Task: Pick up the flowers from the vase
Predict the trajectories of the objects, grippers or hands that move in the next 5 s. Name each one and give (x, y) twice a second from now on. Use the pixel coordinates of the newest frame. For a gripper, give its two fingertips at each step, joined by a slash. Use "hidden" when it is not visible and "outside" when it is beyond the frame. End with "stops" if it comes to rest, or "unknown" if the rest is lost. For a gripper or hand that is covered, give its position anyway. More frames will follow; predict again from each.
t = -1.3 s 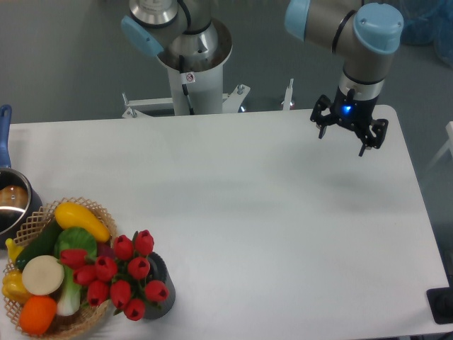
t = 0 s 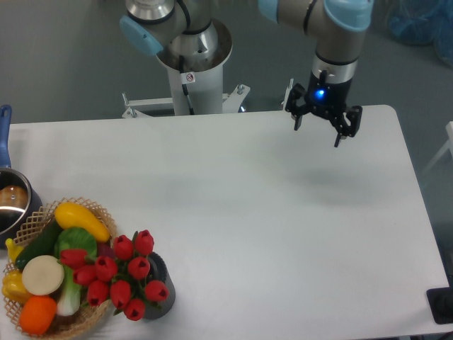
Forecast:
gripper: (335, 144)/(298, 129) (313, 153)/(278, 136) (274, 178)/(240, 157) (233, 209)/(199, 182) (219, 242)/(180, 211) (199, 259)/(164, 225) (178, 268)/(145, 232) (160, 272)/(129, 234) (147, 273)/(118, 236) (138, 272)/(118, 244) (136, 268)/(124, 251)

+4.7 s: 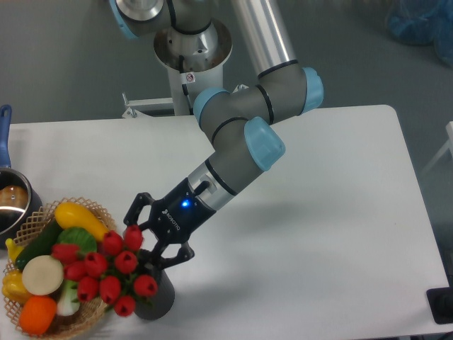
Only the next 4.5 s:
bouquet of red tulips: (110, 269) (113, 272) (111, 273) (111, 271) (115, 254) (124, 232) (130, 223) (151, 214) (217, 212) (298, 223)
gripper: (136, 271)/(119, 248) (138, 267)/(127, 251) (137, 263)/(132, 256) (136, 256)/(136, 256) (142, 237)/(142, 237) (151, 217)/(151, 217) (155, 208)/(155, 208) (171, 197)/(171, 197) (241, 199)/(241, 199) (342, 199)/(342, 199)

